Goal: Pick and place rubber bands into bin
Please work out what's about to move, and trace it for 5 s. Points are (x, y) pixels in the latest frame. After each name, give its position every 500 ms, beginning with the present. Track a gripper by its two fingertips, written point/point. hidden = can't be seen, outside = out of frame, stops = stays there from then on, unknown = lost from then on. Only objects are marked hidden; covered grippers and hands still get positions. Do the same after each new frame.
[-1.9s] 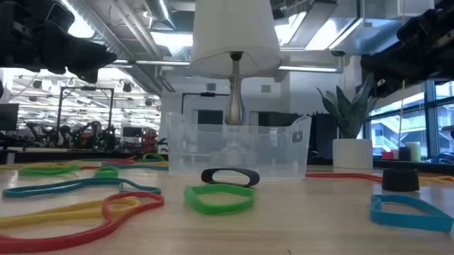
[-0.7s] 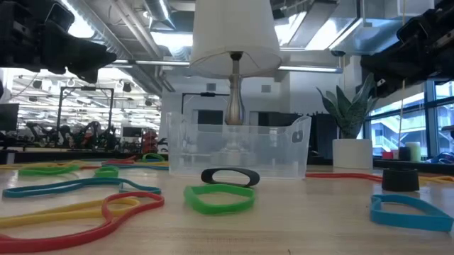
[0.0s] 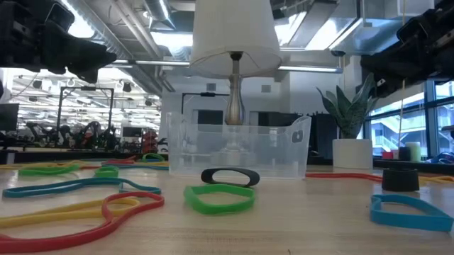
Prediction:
yellow rubber band: (430, 179) (430, 179) (430, 179) (430, 179) (430, 179) (430, 179) (430, 179) (428, 177) (420, 146) (312, 66) (236, 117)
robot's right gripper: (362, 63)/(361, 64) (362, 52)/(361, 53) (363, 35)/(363, 35) (331, 32)/(331, 32) (386, 98)/(387, 99) (396, 142)/(401, 144) (411, 167)/(413, 166) (417, 192)/(418, 189) (402, 113)/(402, 113) (297, 15)/(297, 15) (231, 88)/(231, 88)

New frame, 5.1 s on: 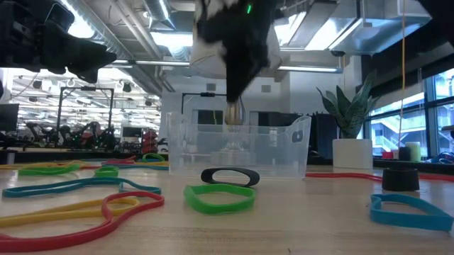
yellow rubber band: (223, 135) (221, 159) (220, 166) (219, 168) stops
robot's left gripper: (115, 57)/(106, 51) (115, 57)/(106, 51) (115, 57)/(106, 51) (115, 57)/(106, 51) (115, 57)/(106, 48) (119, 59)/(112, 52) (129, 44)/(128, 41) (136, 71)/(136, 71) (138, 101)/(139, 101) (132, 134)/(136, 134) (105, 150)/(109, 152)
robot's right gripper: (230, 112)/(230, 112) (232, 155)/(233, 154) (220, 134)/(230, 136) (223, 123)/(240, 126) (277, 79)/(278, 79) (357, 46)/(357, 46) (424, 99)/(424, 99) (426, 112)/(427, 112) (401, 104)/(401, 104) (373, 106)/(373, 106) (364, 106)/(364, 106)

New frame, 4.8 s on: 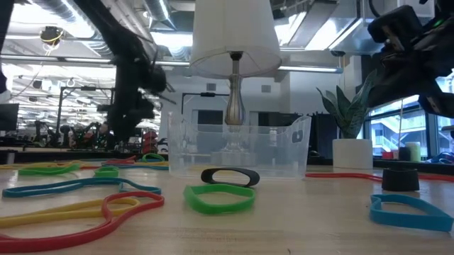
blue rubber band: (128, 163) (127, 163) (126, 162) (107, 129) (136, 92) (186, 98) (226, 132) (246, 156) (251, 169) stops
robot's left gripper: (116, 142)/(122, 144) (102, 158)/(105, 159) (100, 152)/(100, 153) (98, 100)/(98, 100) (142, 62)/(142, 62) (226, 50)/(226, 50) (250, 120)/(250, 120) (236, 140)/(243, 139) (240, 85)/(244, 83) (196, 59)/(196, 59) (135, 35)/(135, 35)
robot's right gripper: (366, 105)/(366, 106) (359, 106)/(359, 106) (360, 108)/(360, 108) (393, 126)/(393, 126) (393, 125)/(393, 125) (395, 124)/(395, 124) (398, 124)/(398, 124) (398, 124)/(398, 124) (397, 122)/(397, 123) (371, 106)/(371, 106) (358, 137)/(358, 137)

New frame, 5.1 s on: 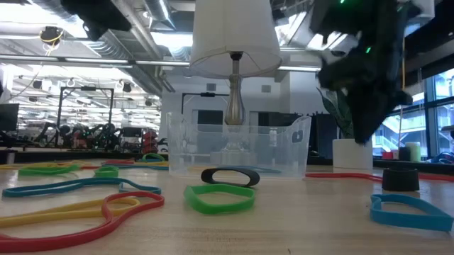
red rubber band: (346, 176) (344, 176) (362, 152) (379, 127) (305, 136) (231, 145) (229, 143) (229, 159) (230, 169) stops
clear plastic bin: (238, 147) (231, 147) stops
robot's left gripper: (129, 27)/(129, 27) (117, 27)/(117, 27) (118, 27)/(118, 27) (116, 29)/(116, 29) (114, 33)/(114, 33) (112, 33)/(112, 33) (113, 33)/(112, 33) (113, 33)/(113, 32) (115, 40)/(115, 40) (111, 68)/(111, 68) (80, 104)/(85, 104)
robot's right gripper: (359, 150)/(361, 151) (350, 185)/(359, 184) (381, 179)/(381, 179) (360, 92)/(360, 92) (255, 42)/(255, 42) (239, 133)/(239, 133) (234, 129)/(240, 130) (234, 117)/(242, 120) (284, 49)/(288, 55) (375, 95)/(378, 101) (370, 108)/(372, 114)

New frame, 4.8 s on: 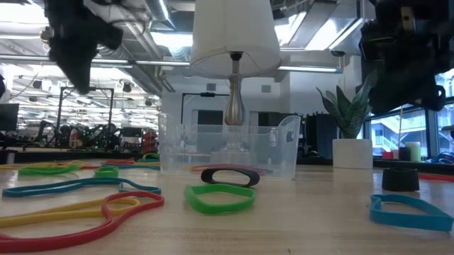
yellow rubber band: (65, 164) (65, 164) (65, 164) (65, 164) (66, 155) (78, 121) (105, 102) (104, 114) (90, 110) (73, 112) (48, 129)
yellow rubber band: (32, 166) (32, 166) (32, 166) (32, 166) (35, 165) (55, 160) (86, 155) (93, 165) (87, 160) (78, 162) (76, 165)
robot's left gripper: (82, 96)/(84, 95) (87, 118)/(90, 119) (86, 142)/(86, 144) (74, 165)/(74, 167) (70, 146)/(70, 146) (84, 80)/(84, 80) (117, 50)/(117, 50) (96, 77)/(96, 77) (77, 71)/(77, 71) (74, 70)/(74, 70) (55, 91)/(55, 91)
robot's right gripper: (370, 107)/(373, 114) (366, 102)/(367, 108) (359, 92)/(361, 99) (357, 88)/(359, 95) (356, 87)/(358, 94) (357, 88)/(357, 94) (368, 90)/(366, 96) (369, 90)/(367, 97) (355, 83)/(354, 90) (339, 84)/(341, 91) (332, 85)/(334, 91)

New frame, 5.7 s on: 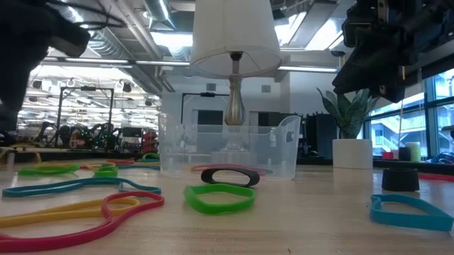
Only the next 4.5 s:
yellow rubber band: (11, 157) (7, 167) stops
yellow rubber band: (75, 166) (75, 166) (75, 166) (75, 166) (74, 166) (73, 165) (74, 159) (106, 108) (187, 56) (241, 50)
robot's left gripper: (8, 115)/(9, 114) (50, 120)/(58, 120) (57, 137)/(68, 138) (52, 159)/(59, 162) (60, 162)/(67, 164) (52, 170)/(59, 173) (56, 149)/(56, 149) (111, 80)/(111, 80) outside (241, 52)/(241, 52)

